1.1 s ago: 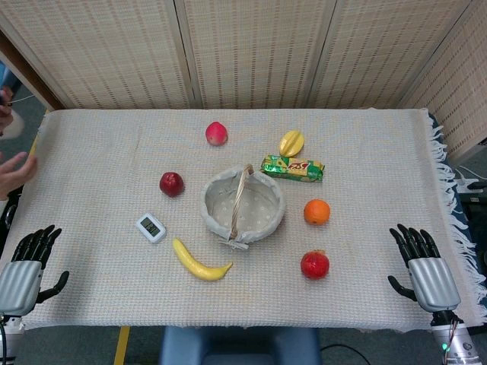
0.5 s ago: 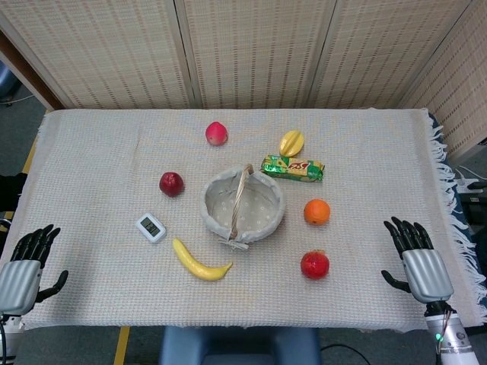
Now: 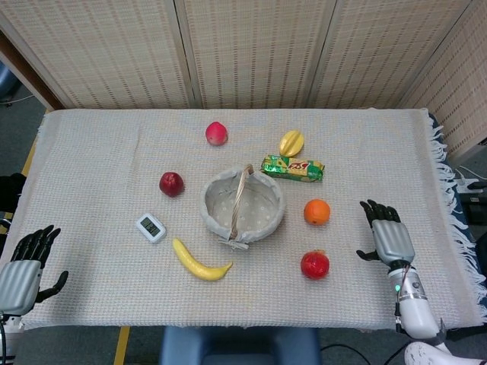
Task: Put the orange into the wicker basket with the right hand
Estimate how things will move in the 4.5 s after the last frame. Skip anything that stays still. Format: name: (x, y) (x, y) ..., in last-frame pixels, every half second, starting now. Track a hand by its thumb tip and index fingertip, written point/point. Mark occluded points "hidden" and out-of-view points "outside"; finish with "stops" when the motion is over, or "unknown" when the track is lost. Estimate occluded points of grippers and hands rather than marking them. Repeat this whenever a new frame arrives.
orange: (317, 212) (317, 212) (315, 213) (314, 214) (317, 202) (285, 204) (266, 212) (266, 209) (252, 205) (248, 213)
right robot hand: (357, 252)/(360, 202) (315, 238)/(317, 193) (305, 231)/(308, 188) (302, 224)/(305, 186) (304, 211)/(309, 176) (272, 214)/(273, 183) (253, 222)/(254, 198) (258, 220)/(257, 193) (264, 220)/(262, 175) (324, 245)/(322, 194)

